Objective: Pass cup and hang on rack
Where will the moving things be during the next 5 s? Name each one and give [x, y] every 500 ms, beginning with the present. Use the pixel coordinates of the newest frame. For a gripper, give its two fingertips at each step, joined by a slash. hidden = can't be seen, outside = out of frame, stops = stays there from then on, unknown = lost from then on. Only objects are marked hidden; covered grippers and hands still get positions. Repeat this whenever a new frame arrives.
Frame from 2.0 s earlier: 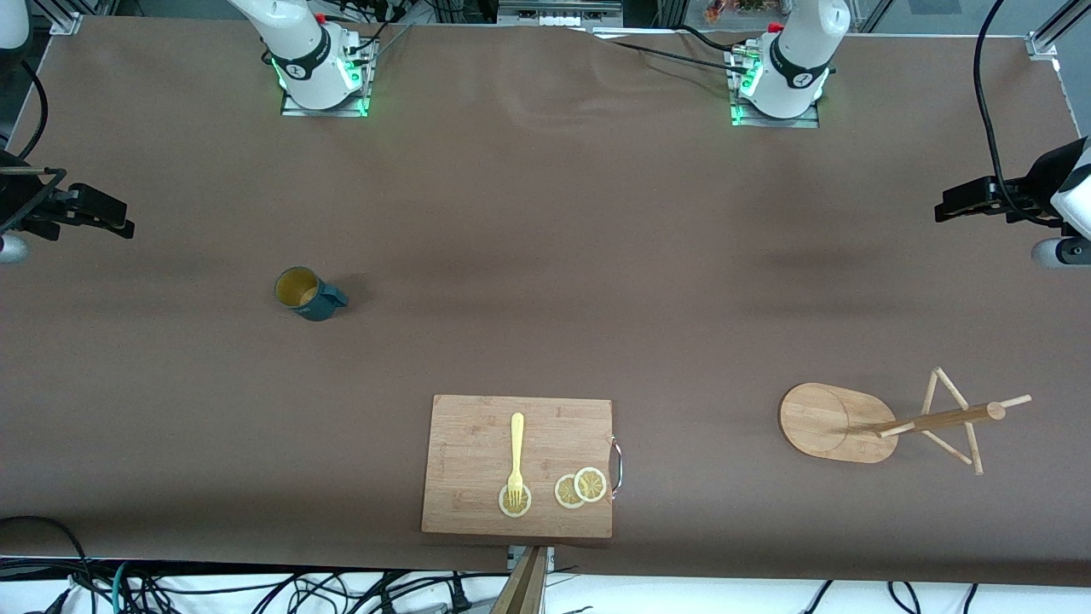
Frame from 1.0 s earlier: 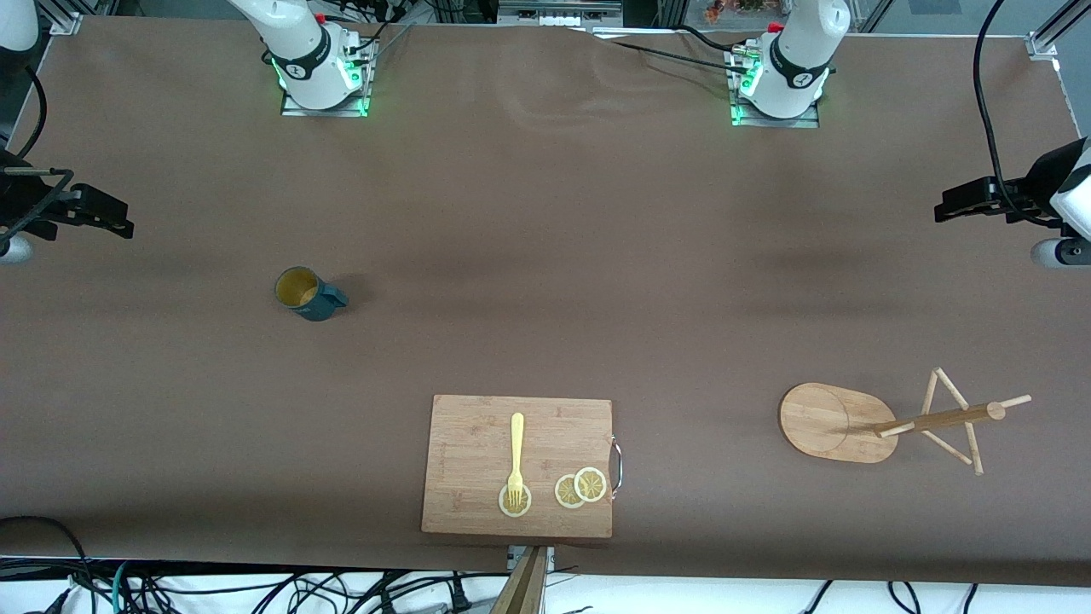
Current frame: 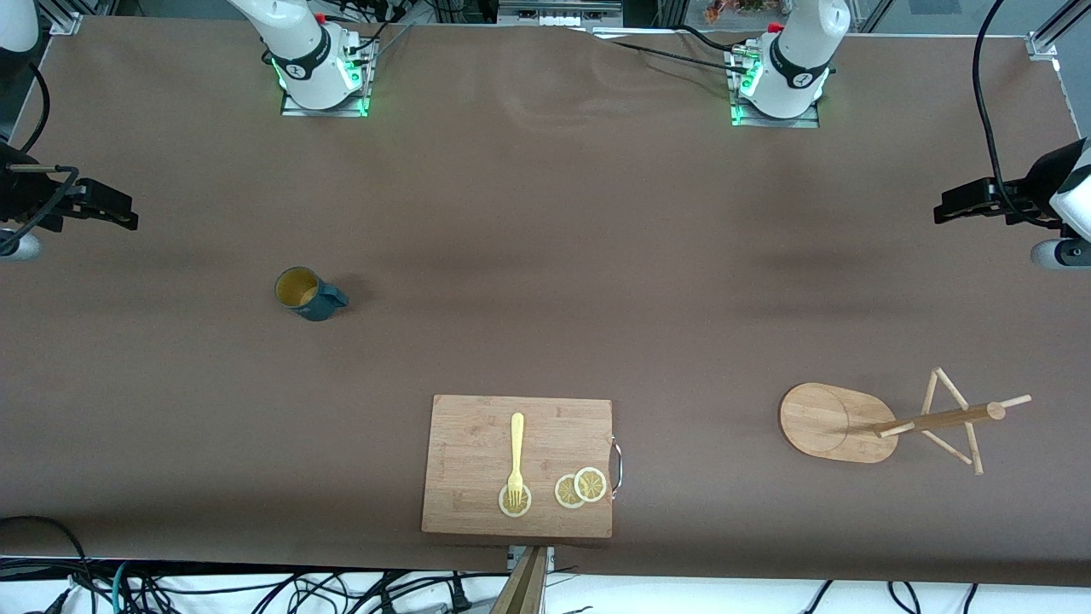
teal cup with yellow interior: [309, 293] [309, 293] [309, 293] [309, 293] [309, 294] [309, 297] [331, 292] [448, 287] [550, 297] [586, 300] [590, 300]
robot's left gripper: [938, 216]/[1003, 216] [937, 216]/[1002, 217] [941, 224]/[1009, 225] [933, 225]/[1004, 227] [932, 226]/[1003, 228] [928, 226]/[999, 229] [928, 226]/[999, 229] [927, 227]/[998, 230] [925, 228]/[996, 231] [915, 228]/[984, 233] [889, 228]/[953, 238]
robot's right gripper: [63, 225]/[132, 223] [123, 229]/[182, 226] [198, 277]/[246, 278] [235, 286]/[279, 288] [266, 290]/[289, 291] [279, 294]/[281, 294] [296, 294]/[298, 293] [413, 287]/[415, 287] [527, 302]/[529, 302] [567, 293]/[569, 293] [551, 293]/[584, 290]

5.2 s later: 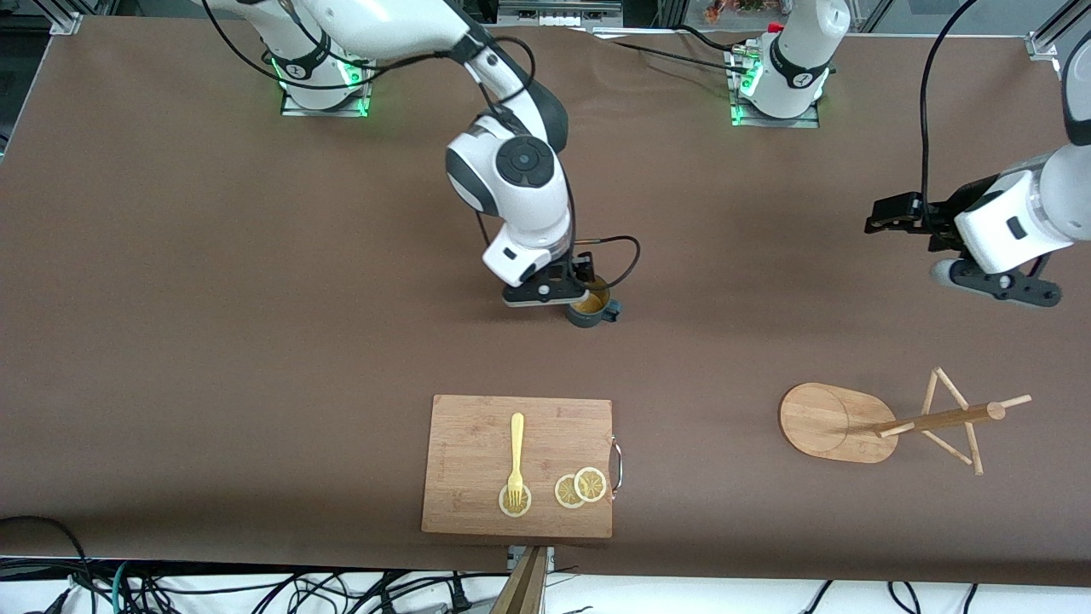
robot's left gripper: [870, 226]/[928, 242] [800, 221]/[839, 262] [725, 249]/[744, 299] [696, 277]/[701, 328] [667, 291]/[670, 338] [631, 286]/[631, 330] [625, 286]/[625, 329] [616, 282]/[615, 325] [606, 280]/[605, 320] [604, 295]/[603, 310] [621, 310]/[622, 320]
robot's right gripper: [529, 292]/[574, 290] [375, 273]/[434, 285] [186, 223]/[257, 221] [112, 225]/[175, 215] [77, 203]/[143, 194] [61, 202]/[130, 194] [64, 206]/[133, 197] [65, 206]/[133, 197] [59, 206]/[129, 197] [64, 206]/[134, 197] [69, 207]/[140, 196]

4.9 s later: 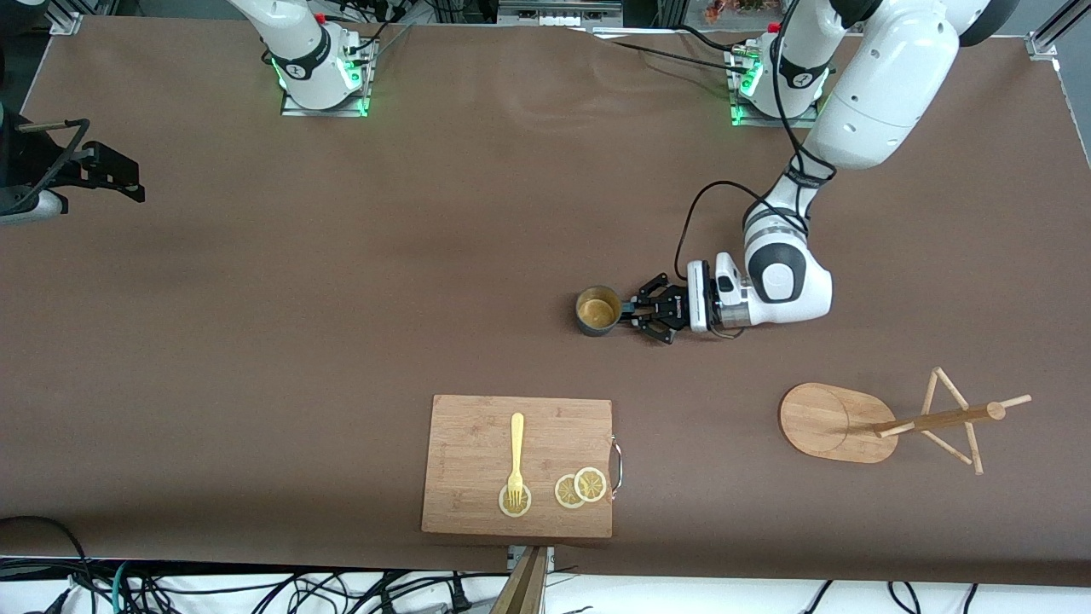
teal cup with yellow interior: [600, 310] [640, 309] [723, 281] [808, 253] [864, 266] [898, 299] [916, 330] [917, 334] [917, 340] [924, 351] [929, 361]
robot's left gripper: [618, 309]/[618, 319] [661, 302]/[662, 313] [747, 255]/[748, 267] [842, 223]/[843, 232] [883, 237]/[880, 241] [932, 268]/[922, 271] [932, 300]/[920, 303] [928, 305]/[916, 308] [928, 310]/[917, 313] [934, 319]/[922, 322] [937, 330]/[925, 332]

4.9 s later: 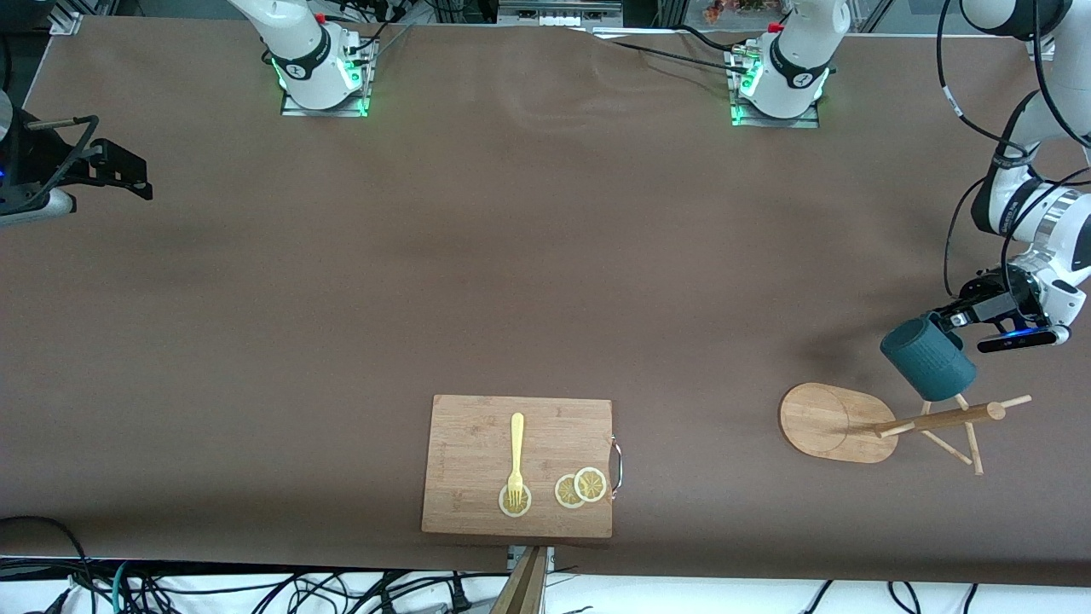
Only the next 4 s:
teal cup with yellow interior: [929, 358] [929, 367] [928, 378] stops
robot's left gripper: [936, 328]/[925, 330] [938, 336]/[927, 338] [949, 339]/[924, 344] [962, 330]/[914, 339] [951, 274]/[919, 285] [960, 228]/[965, 243] [929, 232]/[981, 244] [964, 231]/[1032, 244] [951, 206]/[1021, 211]

